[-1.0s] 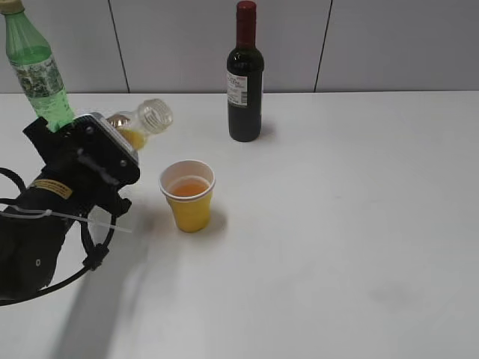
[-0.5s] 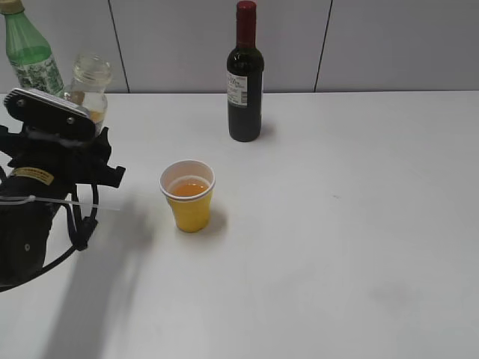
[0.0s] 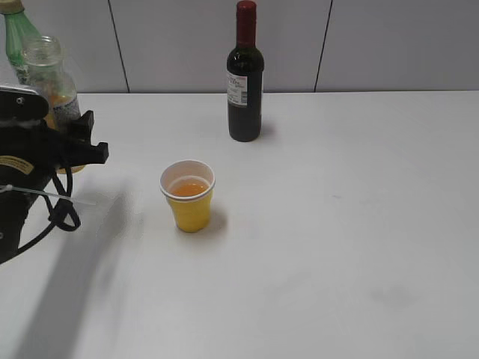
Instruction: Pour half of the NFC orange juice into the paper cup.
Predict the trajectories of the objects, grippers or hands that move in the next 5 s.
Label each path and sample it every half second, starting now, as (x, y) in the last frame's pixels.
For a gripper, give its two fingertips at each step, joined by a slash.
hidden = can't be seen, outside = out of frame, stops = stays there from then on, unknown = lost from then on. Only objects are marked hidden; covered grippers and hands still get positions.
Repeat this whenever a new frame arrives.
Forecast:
clear orange juice bottle: (57, 111) (70, 113) (84, 114) (95, 116) (99, 119) stops
robot's left gripper: (38, 116)/(75, 119) (42, 93)/(74, 94) (72, 90)/(101, 92) (86, 120)/(113, 123) (87, 119)/(124, 123) (72, 150)/(112, 155) (14, 116)/(63, 120) outside/(23, 114) outside/(11, 128) outside outside

